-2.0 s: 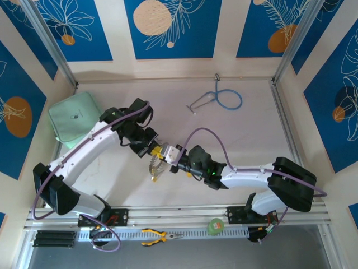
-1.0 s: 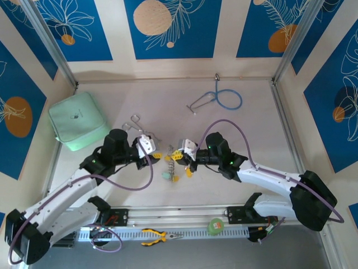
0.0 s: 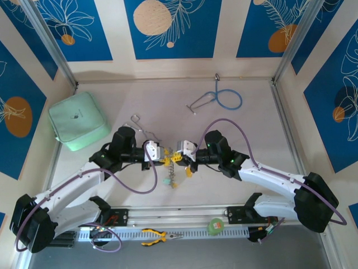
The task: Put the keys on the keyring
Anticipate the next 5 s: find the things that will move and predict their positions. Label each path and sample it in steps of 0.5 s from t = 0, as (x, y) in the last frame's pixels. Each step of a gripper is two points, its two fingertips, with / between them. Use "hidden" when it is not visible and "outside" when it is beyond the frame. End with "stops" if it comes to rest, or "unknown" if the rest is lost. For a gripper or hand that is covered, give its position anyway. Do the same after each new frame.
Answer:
large metal keyring: (171, 165) (171, 166) (171, 166) (171, 166) (178, 163) (189, 159) (200, 155) (209, 156) (214, 158) stops
key with yellow tag: (174, 185) (175, 185) (176, 185) (176, 186) (181, 182) (187, 177) (191, 172) (200, 173) (209, 178) stops
key with green tag: (167, 182) (167, 182) (166, 182) (166, 182) (174, 180) (184, 175) (191, 169) (201, 169) (209, 174) stops
robot's left gripper: (169, 155)/(169, 159) (169, 159)/(169, 159) (169, 159)/(169, 160) (168, 160)/(168, 160) (163, 144)/(166, 159) (159, 128)/(170, 137) (179, 156)/(181, 165) (189, 155)/(186, 164) (188, 161)/(184, 168) (187, 165)/(184, 170) (186, 167)/(185, 169)
robot's right gripper: (172, 158)/(172, 158) (171, 158)/(171, 156) (172, 161)/(173, 156) (171, 160)/(171, 159) (178, 156)/(178, 156) (204, 138)/(204, 138) (214, 141)/(214, 141) (217, 146)/(217, 146) stops

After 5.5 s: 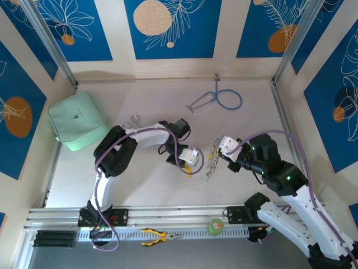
large metal keyring: (214, 158) (210, 164) (195, 170) (184, 167) (182, 164) (182, 162) stops
key with yellow tag: (189, 171) (186, 163) hidden (177, 145) (179, 149) (180, 150) (180, 150) (180, 151) (179, 153) (179, 155) (179, 157)
key with yellow tag: (208, 177) (205, 182) (194, 191) (188, 187) (180, 183) stops
key with green tag: (209, 174) (206, 178) (194, 186) (188, 184) (184, 180) stops
robot's left gripper: (185, 167)/(185, 168) (178, 153)/(178, 154) (175, 145)/(174, 146) (176, 144)/(176, 144) (177, 147)/(177, 148) (177, 149)/(177, 149) (177, 148)/(177, 149) (178, 149)/(177, 149) (177, 149)/(177, 150) (177, 150)/(177, 151) (176, 149)/(174, 156)
robot's right gripper: (219, 149)/(219, 148) (215, 154)/(215, 154) (197, 162)/(197, 162) (186, 159)/(186, 159) (184, 155)/(184, 155) (184, 153)/(184, 153) (184, 152)/(184, 152) (184, 152)/(184, 152) (183, 153)/(183, 153) (184, 152)/(184, 152) (184, 150)/(184, 150)

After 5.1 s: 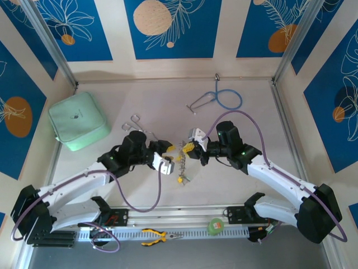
large metal keyring: (182, 160) (182, 163) (181, 164) (179, 165) (177, 164) (171, 160) (164, 156) (160, 154) stops
key with yellow tag: (179, 157) (180, 158) (179, 158) (177, 158) (175, 158) (171, 155) (167, 152) (164, 150) stops
key with yellow tag: (180, 180) (183, 184) (183, 185) (182, 185) (177, 183) (170, 176) (162, 170) (156, 167) (155, 167) (158, 165) (159, 167)
key with green tag: (185, 179) (186, 181) (185, 181) (184, 181) (182, 180) (175, 174) (169, 168) (166, 164) (168, 163) stops
robot's left gripper: (175, 148)/(173, 157) (172, 146)/(172, 155) (176, 152)/(175, 160) (176, 154)/(176, 157) (176, 155)/(176, 157) (175, 149)/(175, 150) (164, 137)/(165, 137) (162, 144)/(162, 144) (162, 145)/(163, 144) (162, 146)/(163, 146) (163, 149)/(163, 148)
robot's right gripper: (184, 150)/(184, 149) (183, 153)/(183, 153) (181, 157)/(181, 157) (179, 157)/(179, 157) (178, 157)/(178, 156) (185, 152)/(186, 144) (165, 166)/(167, 159) (163, 156)/(168, 147) (166, 151)/(168, 148) (168, 152)/(169, 150) (172, 159)/(175, 154)

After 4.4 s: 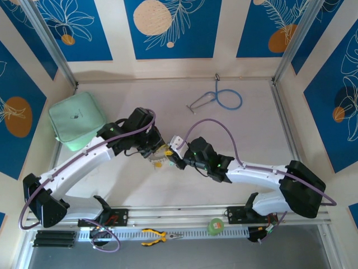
large metal keyring: (159, 154) (160, 156) (161, 158) (163, 159) (170, 157) (176, 156) (177, 161) (177, 160) (180, 161) (179, 161) (174, 162)
key with yellow tag: (163, 148) (163, 149) (163, 150) (164, 151) (171, 152) (177, 153) stops
key with yellow tag: (158, 165) (159, 167) (159, 169) (161, 170) (169, 171) (175, 173) (176, 181) (178, 179) (183, 179) (183, 179) (172, 180)
key with green tag: (171, 163) (170, 164) (170, 165) (171, 167) (174, 167) (177, 168) (176, 173) (177, 168) (179, 167) (179, 168) (176, 172)
robot's left gripper: (162, 145)/(163, 145) (163, 149)/(163, 148) (163, 149)/(164, 148) (164, 149)/(164, 149) (151, 145)/(161, 136) (156, 140)/(163, 149) (171, 146)/(172, 154) (176, 153)/(176, 153) (178, 153)/(178, 153) stops
robot's right gripper: (168, 151)/(169, 149) (170, 157)/(173, 152) (169, 154)/(171, 149) (166, 151)/(167, 148) (169, 147)/(169, 147) (177, 146)/(177, 146) (180, 152)/(180, 152) (179, 153)/(179, 151) (184, 154)/(185, 148) (185, 152)/(185, 152) (183, 154)/(184, 151)

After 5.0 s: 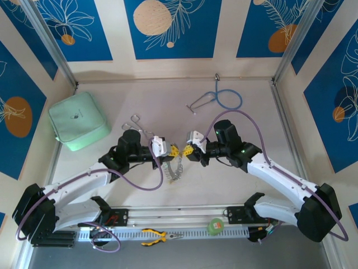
large metal keyring: (173, 163) (181, 159) (177, 161) (177, 161) (179, 161) (181, 161) (180, 162) stops
key with yellow tag: (171, 180) (180, 177) (171, 181) (174, 181) (181, 180) (188, 179) (183, 179) (185, 180) (180, 181) stops
key with green tag: (176, 173) (181, 169) (178, 170) (176, 169) stops
robot's left gripper: (178, 152)/(179, 152) (180, 152)/(180, 152) (179, 148)/(180, 154) (177, 150)/(178, 152) (178, 151)/(178, 152) (178, 150)/(178, 150) (178, 151)/(178, 151) (178, 151)/(178, 152) (179, 151)/(179, 151) (175, 145)/(177, 151) (176, 150)/(176, 153)
robot's right gripper: (183, 153)/(183, 152) (183, 153)/(184, 149) (182, 153)/(182, 152) (181, 153)/(181, 153) (185, 153)/(187, 145) (189, 157)/(191, 150) (185, 154)/(186, 150) (182, 152)/(182, 151) (181, 152)/(181, 149) (181, 149)/(181, 149) (179, 153)/(179, 152)

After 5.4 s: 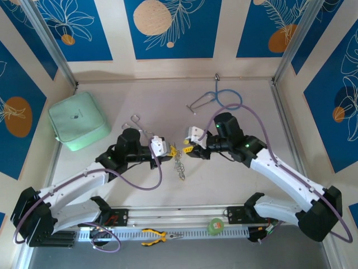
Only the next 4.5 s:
large metal keyring: (178, 160) (178, 161) (178, 161) (176, 162) (176, 165) (180, 162) (181, 162) (179, 162) (174, 159) (164, 154)
key with yellow tag: (177, 154) (177, 154) (177, 154) (178, 154) (170, 160) (176, 159) (178, 158) (178, 156) (171, 156) (156, 160)
key with yellow tag: (183, 179) (184, 179) (182, 180) (175, 183) (178, 183) (186, 180) (184, 182) (180, 183) (174, 179) (164, 169)
key with green tag: (177, 166) (178, 167) (178, 168) (176, 171) (177, 174) (182, 173) (181, 172) (180, 172) (175, 170) (161, 166)
robot's left gripper: (176, 152)/(176, 152) (177, 151)/(177, 152) (177, 151)/(177, 151) (178, 152)/(178, 153) (176, 155)/(177, 155) (177, 152)/(177, 153) (177, 151)/(177, 152) (177, 152)/(177, 153) (177, 148)/(177, 149) (141, 129)/(158, 144)
robot's right gripper: (183, 150)/(184, 144) (183, 154)/(183, 149) (183, 151)/(183, 151) (180, 152)/(180, 151) (184, 150)/(184, 150) (184, 161)/(185, 153) (179, 160)/(180, 152) (180, 157)/(180, 157) (183, 149)/(183, 149) (168, 143)/(168, 142)

